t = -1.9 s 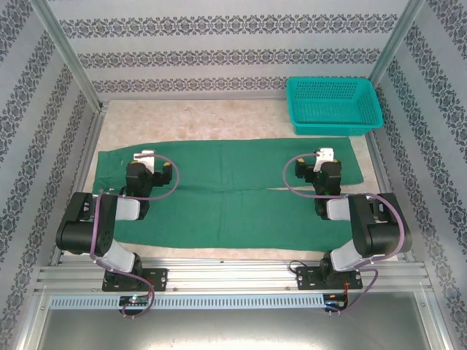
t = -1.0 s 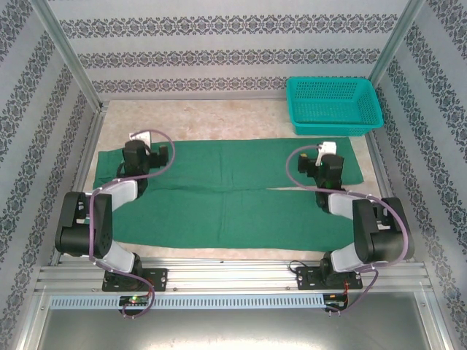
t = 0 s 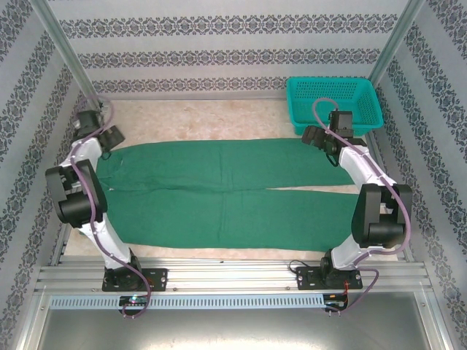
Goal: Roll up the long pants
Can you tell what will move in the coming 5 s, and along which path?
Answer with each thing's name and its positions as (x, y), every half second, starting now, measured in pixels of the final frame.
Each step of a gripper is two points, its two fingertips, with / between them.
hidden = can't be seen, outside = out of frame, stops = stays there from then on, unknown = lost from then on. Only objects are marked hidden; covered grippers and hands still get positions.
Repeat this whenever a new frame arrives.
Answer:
green long pants: (228, 194) (228, 194) (228, 194) (228, 194) (228, 194) (228, 193) (228, 192) (219, 175) (214, 166) (216, 152) (215, 166)
robot's left gripper: (96, 150)/(117, 137) (97, 161)/(113, 145) (104, 153)/(105, 153) (106, 156)/(107, 156) (107, 156)/(108, 155) (108, 156)/(108, 155) (108, 142)/(108, 141) (87, 100)/(88, 100) (96, 115)/(96, 115) (88, 97)/(88, 97) (85, 112)/(85, 111)
robot's right gripper: (309, 135)/(332, 144) (310, 141)/(333, 151) (315, 138)/(335, 149) (344, 135)/(359, 148) (341, 148)/(356, 161) (353, 154)/(354, 155) (359, 147)/(360, 147) (369, 125)/(370, 125) (354, 128)/(355, 129) (380, 76)/(381, 77) (365, 111)/(365, 112)

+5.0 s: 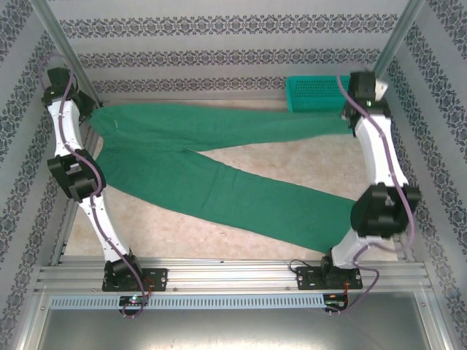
green long pants: (215, 166) (225, 187) (229, 196) (232, 197) (232, 197) (232, 197) (231, 197) (225, 195) (219, 197) (215, 198) (214, 196)
robot's left gripper: (85, 112)/(85, 112) (87, 135)/(87, 134) (79, 156)/(79, 156) (78, 170)/(81, 161) (74, 168)/(79, 155) (113, 140)/(123, 133) (139, 168)/(148, 162) (131, 181)/(137, 173) (128, 195)/(134, 185) (133, 167)/(153, 153) (152, 161)/(174, 151)
robot's right gripper: (364, 113)/(365, 113) (358, 174)/(359, 174) (364, 203)/(365, 203) (366, 211)/(373, 221) (355, 189)/(371, 205) (308, 189)/(308, 189) (287, 203)/(288, 203) (291, 191)/(291, 191) (303, 176)/(303, 176) (272, 186)/(295, 192) (282, 190)/(282, 190)

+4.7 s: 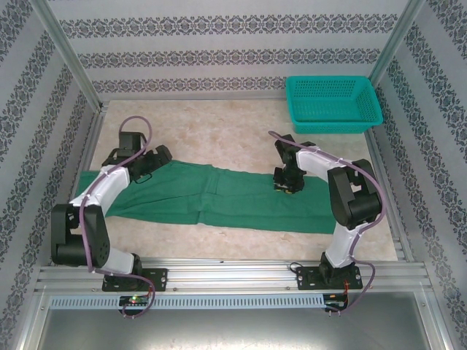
robot's left gripper: (145, 168)/(166, 156) (151, 166)/(173, 155) (149, 173)/(171, 164) (138, 194)/(158, 181) (133, 189)/(151, 175) stops
robot's right gripper: (280, 190)/(285, 191) (282, 187)/(282, 187) (288, 175)/(305, 180) (329, 179)/(351, 193) (328, 179)/(348, 191) (336, 182)/(336, 182) (321, 218)/(322, 218) (319, 215)/(341, 226) (333, 207)/(350, 217) (336, 211)/(337, 211) (365, 168)/(365, 169)

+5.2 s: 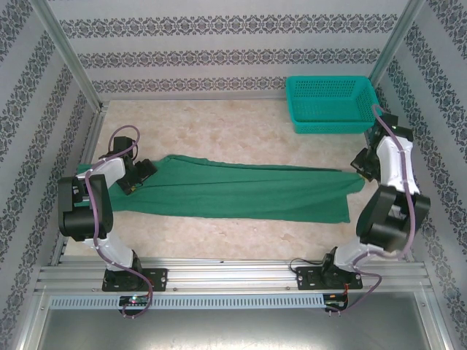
robot's left gripper: (134, 187)/(151, 173) (133, 187)/(150, 173) (133, 187)/(150, 173) (132, 185)/(149, 171) (118, 179)/(140, 164) (128, 194)/(149, 179) (128, 182)/(149, 167) (140, 176)/(160, 163) (145, 169)/(160, 159) (150, 164)/(150, 164) (144, 167)/(155, 160)
robot's right gripper: (366, 177)/(366, 177) (359, 168)/(360, 168) (371, 188)/(372, 188) (361, 164)/(375, 172) (318, 175)/(335, 181) (318, 193)/(318, 193) (329, 176)/(335, 179) (343, 178)/(352, 184) (343, 178)/(344, 179) (358, 169)/(359, 169) (344, 160)/(355, 169)

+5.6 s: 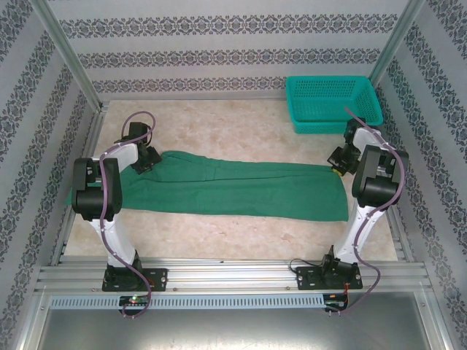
robot's left gripper: (144, 167)/(155, 160) (145, 168)/(155, 161) (145, 168)/(155, 161) (145, 167)/(155, 161) (146, 167)/(154, 162) (143, 166)/(160, 156) (183, 153)/(198, 149) (185, 160)/(197, 156) (191, 163)/(193, 163) (184, 160)/(185, 160) (179, 148)/(185, 147)
robot's right gripper: (338, 173)/(338, 173) (334, 171)/(342, 177) (334, 171)/(345, 178) (338, 177)/(338, 177) (346, 162)/(346, 163) (327, 159)/(348, 172) (271, 165)/(282, 168) (253, 177)/(264, 178) (247, 178)/(258, 179) (246, 178)/(257, 179) (249, 174)/(261, 176)

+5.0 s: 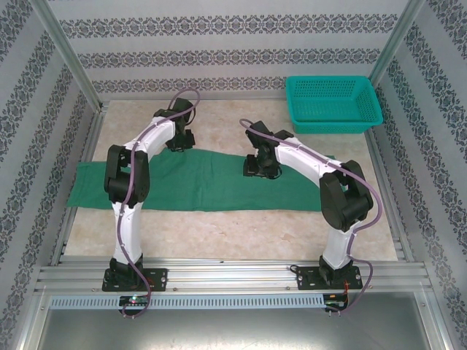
green long pants: (207, 182) (208, 183) (211, 182) (216, 180) (217, 178) (219, 179) (226, 182) (225, 181) (207, 179) (199, 178) (198, 179)
robot's left gripper: (179, 148)/(185, 147) (152, 171)/(169, 168) (154, 194)/(169, 189) (166, 188)/(180, 184) (168, 188)/(180, 185) (168, 187)/(180, 184) (174, 187)/(185, 183) (161, 173)/(174, 168) (156, 172)/(168, 166) (167, 170)/(177, 163) (162, 171)/(172, 163)
robot's right gripper: (249, 174)/(262, 176) (296, 184)/(306, 187) (329, 189)/(330, 189) (344, 193)/(365, 212) (338, 196)/(356, 214) (342, 187)/(343, 187) (377, 189)/(378, 190) (313, 157)/(314, 158) (205, 155)/(207, 155) (187, 165)/(213, 164) (214, 171)/(240, 172)

